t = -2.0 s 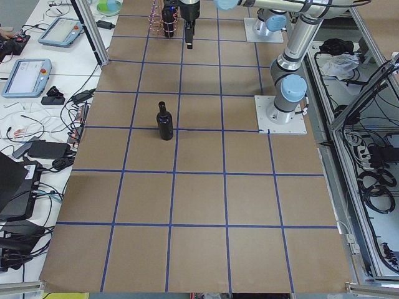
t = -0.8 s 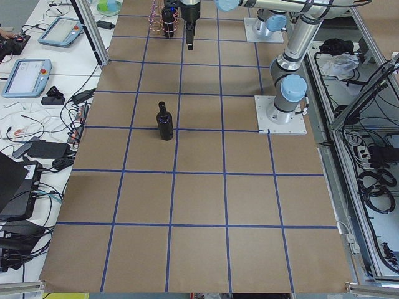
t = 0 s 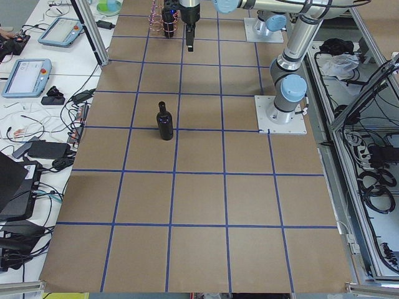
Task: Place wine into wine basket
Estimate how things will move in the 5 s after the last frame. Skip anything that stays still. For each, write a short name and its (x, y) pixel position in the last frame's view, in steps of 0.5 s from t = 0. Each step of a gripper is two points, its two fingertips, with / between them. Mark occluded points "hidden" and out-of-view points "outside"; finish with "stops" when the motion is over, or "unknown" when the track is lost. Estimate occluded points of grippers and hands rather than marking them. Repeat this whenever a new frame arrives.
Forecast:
dark wine bottle: (165, 123) (165, 123) (165, 123) (165, 123) (165, 123) (165, 123) (165, 123) (165, 123) (165, 121) (166, 118) (168, 113)
robot's left gripper: (191, 52)/(192, 39) (190, 61)/(190, 47) (181, 78)/(180, 64) (168, 93)/(167, 78) (159, 105)/(160, 90) (160, 112)/(162, 97) (162, 115)/(163, 100) (162, 115)/(163, 101) (163, 114)/(164, 104) (166, 113)/(166, 107) (166, 102)/(166, 97)

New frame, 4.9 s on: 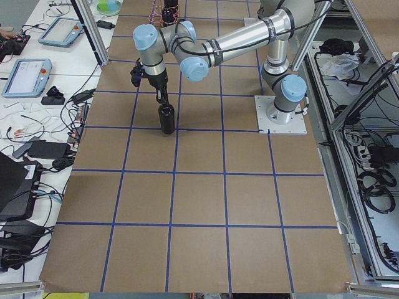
dark wine bottle: (166, 116) (175, 96) (184, 75) (193, 62) (202, 56) (205, 55) (207, 54) (209, 54) stops
robot's left gripper: (166, 106)/(166, 100) (168, 79)/(168, 74) (181, 58)/(180, 54) (195, 50)/(194, 46) (203, 44)/(202, 40) (206, 41)/(205, 37) (207, 44)/(206, 40) (210, 43)/(209, 39) (211, 43)/(210, 39) (211, 44)/(210, 40) (211, 44)/(209, 35)

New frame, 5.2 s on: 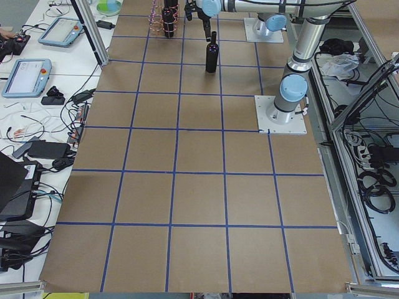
robot's left gripper: (209, 42)/(207, 31) (195, 35)/(193, 24) (181, 52)/(178, 39) (179, 57)/(177, 44) (182, 59)/(179, 46) (183, 60)/(181, 47) (183, 60)/(181, 48) (183, 60)/(181, 48) (185, 59)/(183, 46) (188, 56)/(186, 44) (188, 50)/(188, 38)
robot's right gripper: outside outside (197, 7)/outside (201, 26)/(201, 16) (209, 38)/(208, 27) (212, 41)/(212, 30) (213, 41)/(214, 35) (212, 40)/(212, 36) (206, 27)/(207, 23) outside outside

